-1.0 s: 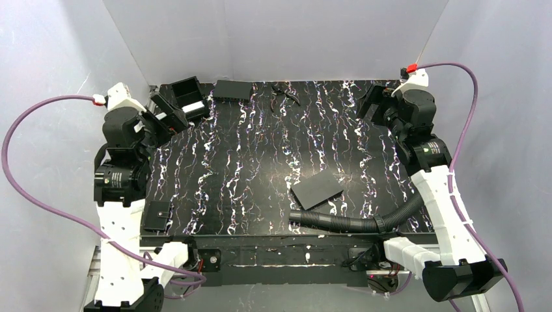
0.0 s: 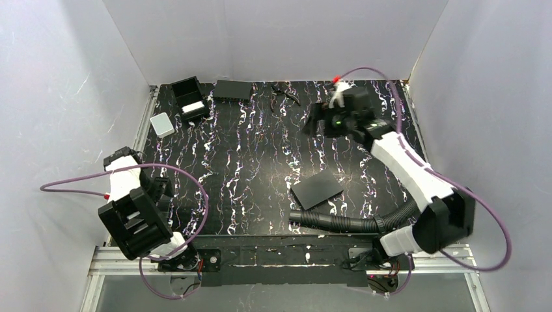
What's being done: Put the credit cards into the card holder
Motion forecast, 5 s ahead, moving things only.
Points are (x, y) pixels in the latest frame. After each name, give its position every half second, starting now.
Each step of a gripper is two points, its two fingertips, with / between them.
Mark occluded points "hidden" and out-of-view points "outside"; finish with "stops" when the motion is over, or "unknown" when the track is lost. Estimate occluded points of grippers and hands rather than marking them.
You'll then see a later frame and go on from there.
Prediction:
black leather card holder: hidden (157, 215) hidden (226, 191) (226, 191) (226, 192) (232, 189) (261, 174) (263, 172) (260, 165) (258, 165)
robot's left gripper: (164, 223)/(173, 200) (146, 216)/(156, 193) (162, 212)/(170, 189) (220, 192)/(237, 175) (214, 169)/(229, 163) (208, 182)/(224, 180) (211, 186)/(231, 182) (235, 176)/(251, 171) (248, 167)/(255, 170) (254, 173)/(255, 176) (253, 173)/(255, 175)
robot's right gripper: (301, 131)/(323, 130) (260, 173)/(278, 162) (260, 174)/(277, 163) (258, 173)/(276, 165) (249, 186)/(258, 188) (239, 190)/(244, 192) (243, 184)/(243, 184) (268, 169)/(268, 169) (275, 165)/(275, 165) (274, 157)/(274, 157) (274, 157)/(274, 157)

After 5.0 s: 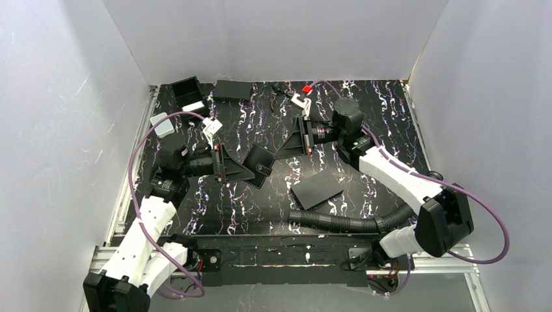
black leather card holder: (258, 165) (255, 160) (254, 159) (252, 165) (235, 164) (231, 166) (228, 167) (225, 168) (225, 169) (238, 174) (250, 178)
robot's left gripper: (253, 173)/(255, 175) (253, 168)/(253, 168) (252, 167)/(252, 167) (253, 170)/(253, 170) (236, 165)/(237, 165) (233, 169)/(234, 169) (231, 170)/(232, 171) (227, 171)/(228, 171) (223, 171)/(225, 171) (245, 174)/(246, 174) (252, 199)/(253, 198)
robot's right gripper: (274, 157)/(274, 157) (264, 155)/(273, 156) (259, 151)/(260, 151) (257, 157)/(257, 157) (259, 152)/(271, 155) (237, 167)/(249, 168) (229, 168)/(243, 169) (228, 168)/(236, 168) (244, 167)/(244, 167) (260, 174)/(260, 174) (272, 190)/(272, 190)

